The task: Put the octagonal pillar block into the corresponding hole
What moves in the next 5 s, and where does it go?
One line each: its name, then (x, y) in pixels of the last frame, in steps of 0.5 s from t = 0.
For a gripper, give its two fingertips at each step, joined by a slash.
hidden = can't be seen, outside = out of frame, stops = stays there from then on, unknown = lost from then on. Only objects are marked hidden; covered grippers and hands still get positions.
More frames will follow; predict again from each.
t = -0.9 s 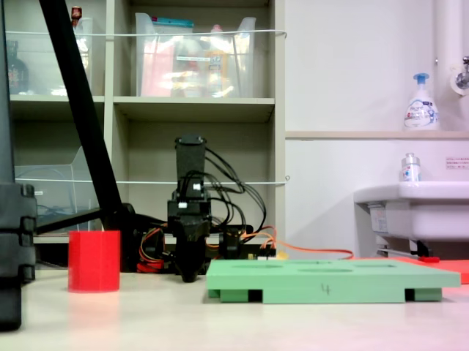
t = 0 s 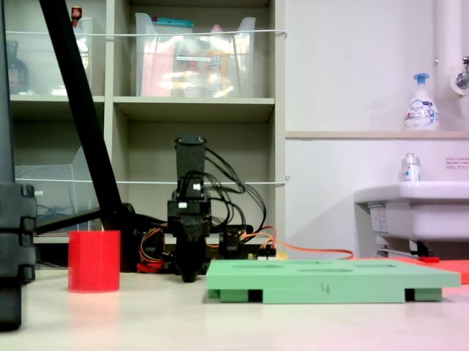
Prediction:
red octagonal block: (94, 261) (94, 261) (94, 261) (94, 261) (94, 261) (95, 261) (96, 260) (109, 254) (167, 229) (220, 212) (252, 230)
black robot gripper: (189, 279)/(189, 281) (161, 231)/(182, 238) (133, 183)/(175, 195) (89, 169)/(156, 198) (57, 198)/(138, 236) (53, 222)/(133, 255) (59, 234)/(130, 258) (76, 239)/(140, 254) (138, 214)/(199, 225) (195, 197)/(253, 205) (226, 215)/(285, 223)

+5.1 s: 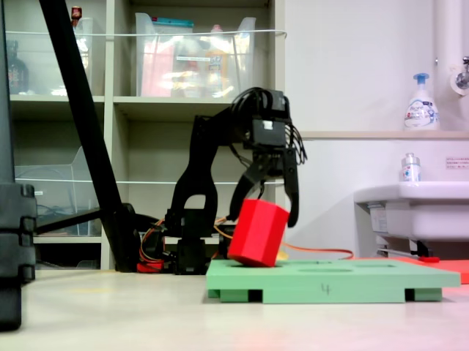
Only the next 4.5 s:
red octagonal block: (258, 233) (261, 234) (263, 243) (263, 246) (262, 248) (257, 254) (254, 259) stops
black robot gripper: (232, 219)/(291, 226) (235, 220)/(294, 227) (239, 229)/(296, 238) (238, 231)/(296, 241) (237, 232)/(295, 242) (224, 231)/(287, 243) (212, 237)/(269, 249) (204, 253)/(240, 261) (197, 269)/(210, 274) (192, 279)/(193, 282)

